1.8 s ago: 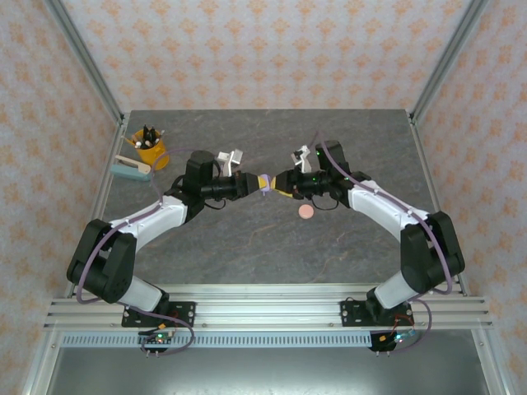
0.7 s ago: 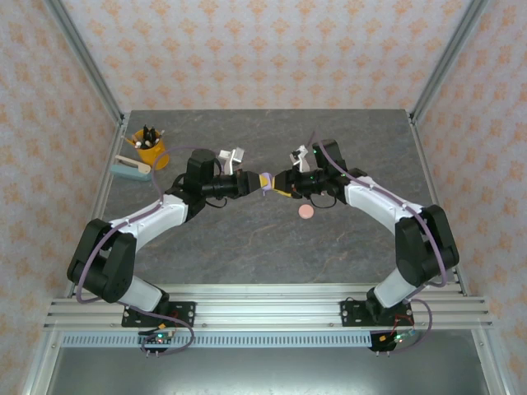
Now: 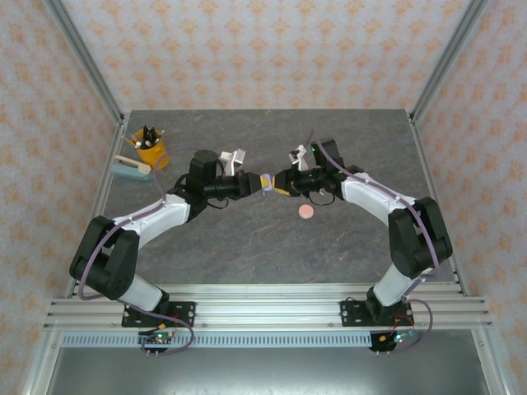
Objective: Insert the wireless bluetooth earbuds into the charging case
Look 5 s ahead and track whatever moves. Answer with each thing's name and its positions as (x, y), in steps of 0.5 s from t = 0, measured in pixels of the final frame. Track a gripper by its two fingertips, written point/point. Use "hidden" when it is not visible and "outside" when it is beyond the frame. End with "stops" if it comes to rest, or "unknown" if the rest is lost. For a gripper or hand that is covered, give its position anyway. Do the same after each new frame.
purple charging case: (267, 182) (267, 182) (267, 173) (272, 173) (272, 180) (267, 184) (267, 185) (264, 184) (253, 177) (239, 168) (221, 175)
robot's left gripper: (265, 185)/(267, 184) (265, 185)/(267, 184) (263, 189)/(274, 185) (248, 165)/(262, 162) (255, 180)/(267, 179) (262, 187)/(270, 185) (263, 192)/(270, 190) (265, 191)/(269, 190) (263, 193)/(265, 193) (239, 173)/(242, 174) (220, 182)/(224, 183)
robot's right gripper: (271, 186)/(273, 188) (272, 187)/(272, 187) (273, 180)/(273, 180) (280, 177)/(280, 177) (281, 183)/(281, 183) (274, 184)/(274, 184) (274, 184)/(274, 184) (273, 185)/(273, 185) (274, 177)/(283, 176) (281, 169)/(295, 172) (268, 184)/(283, 188)

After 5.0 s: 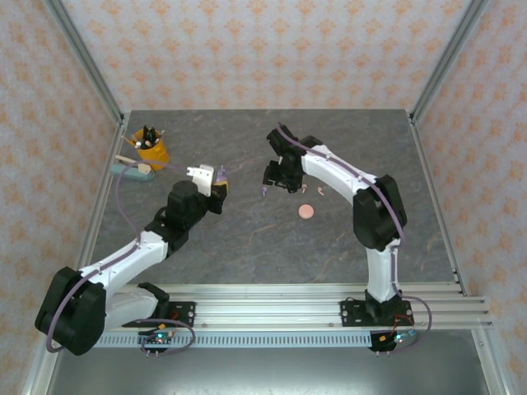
purple charging case: (221, 175) (221, 169) (222, 167) (222, 167) (223, 167) (224, 168) (227, 170) (231, 171) (233, 171) stops
robot's left gripper: (220, 182)/(224, 183) (223, 171)/(227, 173) (225, 171)/(228, 172) (225, 170)/(228, 172) (224, 170)/(228, 172) (226, 172)/(229, 173) (228, 174)/(231, 176) (237, 175)/(240, 177) stops
robot's right gripper: (269, 184)/(284, 188) (261, 189)/(275, 191) (260, 188)/(272, 190) (259, 189)/(269, 190) (262, 190)/(268, 190) (265, 191)/(268, 191) (272, 195)/(274, 195) (276, 180)/(278, 180) (277, 175)/(279, 176) (277, 191)/(278, 191) (271, 210)/(272, 210)

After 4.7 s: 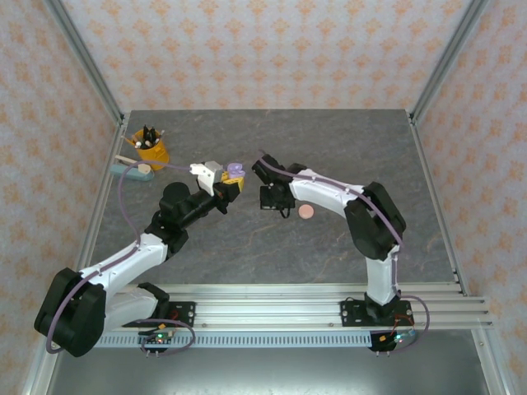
purple charging case: (236, 171) (236, 170) (233, 169) (231, 169) (230, 169) (230, 169) (230, 169) (230, 169) (231, 170) (237, 168) (248, 159)
robot's left gripper: (238, 176)/(241, 178) (237, 175)/(240, 177) (235, 172)/(238, 175) (233, 173)/(236, 175) (232, 173)/(236, 175) (232, 172)/(235, 175) (232, 172)/(235, 175) (232, 172)/(235, 175) (233, 174)/(236, 176) (237, 174)/(240, 177) (252, 162)/(254, 166)
robot's right gripper: (272, 204)/(273, 204) (270, 212)/(274, 211) (265, 208)/(278, 209) (266, 211)/(280, 214) (267, 213)/(279, 215) (269, 214)/(276, 215) (271, 214)/(275, 215) (275, 215)/(278, 215) (278, 205)/(281, 205) (285, 171)/(288, 172) (278, 134)/(281, 135)

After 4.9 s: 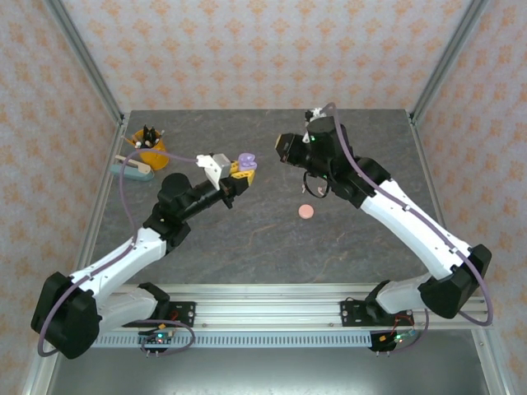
purple charging case: (247, 162) (253, 146) (257, 139) (260, 134) (259, 134) (259, 134) (254, 137) (244, 139) (220, 131) (204, 131) (198, 133)
purple earbud: hidden hidden hidden hidden hidden hidden hidden (249, 140) (224, 131) (209, 130) (204, 131)
robot's left gripper: (249, 167)/(252, 170) (254, 150)/(257, 154) (259, 138)/(262, 142) (262, 138)/(265, 142) (262, 138)/(265, 142) (262, 137)/(265, 142) (262, 139)/(265, 143) (246, 145)/(249, 149) (217, 133)/(222, 135) (206, 135)/(210, 137) (200, 136)/(205, 138)
robot's right gripper: (280, 141)/(284, 142) (275, 126)/(278, 126) (273, 127)/(276, 127) (272, 127)/(274, 127) (267, 130)/(269, 130) (265, 132)/(268, 132) (263, 134)/(275, 134) (288, 127)/(305, 133) (247, 160)/(263, 164) (222, 174)/(237, 174) (217, 171)/(232, 171)

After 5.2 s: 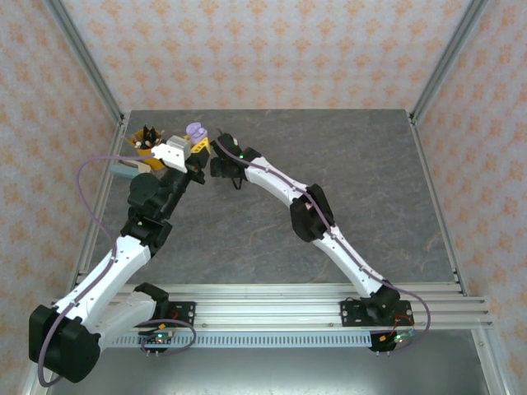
purple charging case: (196, 133) (194, 134) (192, 135) (193, 136) (193, 137) (193, 137) (194, 138) (193, 138) (193, 139) (192, 142) (191, 145)
purple earbud: (202, 132) (200, 133) (198, 133) (198, 134) (198, 135) (198, 136) (199, 137) (198, 137) (198, 138) (197, 141) (196, 144)
purple earbud: hidden hidden (221, 174) hidden hidden hidden hidden hidden hidden hidden (253, 225)
robot's left gripper: (199, 136)/(204, 138) (197, 138)/(201, 139) (195, 138)/(200, 140) (196, 139)/(201, 141) (197, 141)/(201, 143) (196, 141)/(200, 142) (196, 142)/(201, 144) (196, 142)/(200, 144) (195, 142)/(200, 144) (194, 145)/(199, 147) (194, 149)/(198, 151)
robot's right gripper: (216, 170)/(230, 169) (220, 167)/(228, 167) (223, 167)/(225, 167) (237, 181)/(238, 181) (241, 184)/(252, 184) (231, 179)/(246, 179) (234, 184)/(245, 184) (239, 184)/(243, 184) (254, 195)/(256, 195) (258, 223)/(261, 223) (256, 223)/(265, 221)

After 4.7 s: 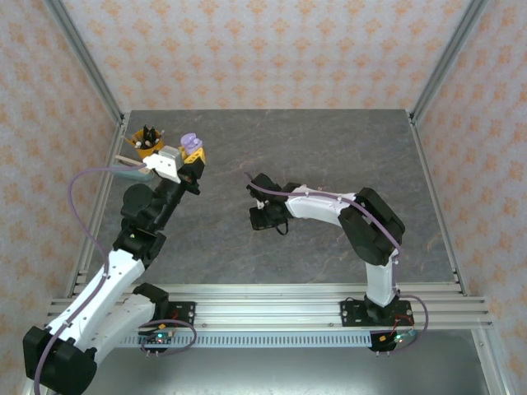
purple charging case: (191, 143) (191, 146) (192, 146) (192, 147) (192, 148) (192, 149) (193, 151) stops
robot's right gripper: (256, 225)/(261, 223) (253, 221)/(266, 220) (248, 236)/(261, 235) (238, 227)/(251, 226) (246, 213)/(259, 212) (248, 216)/(261, 214) (247, 222)/(259, 219) (248, 219)/(256, 218) (249, 220)/(257, 219) stops

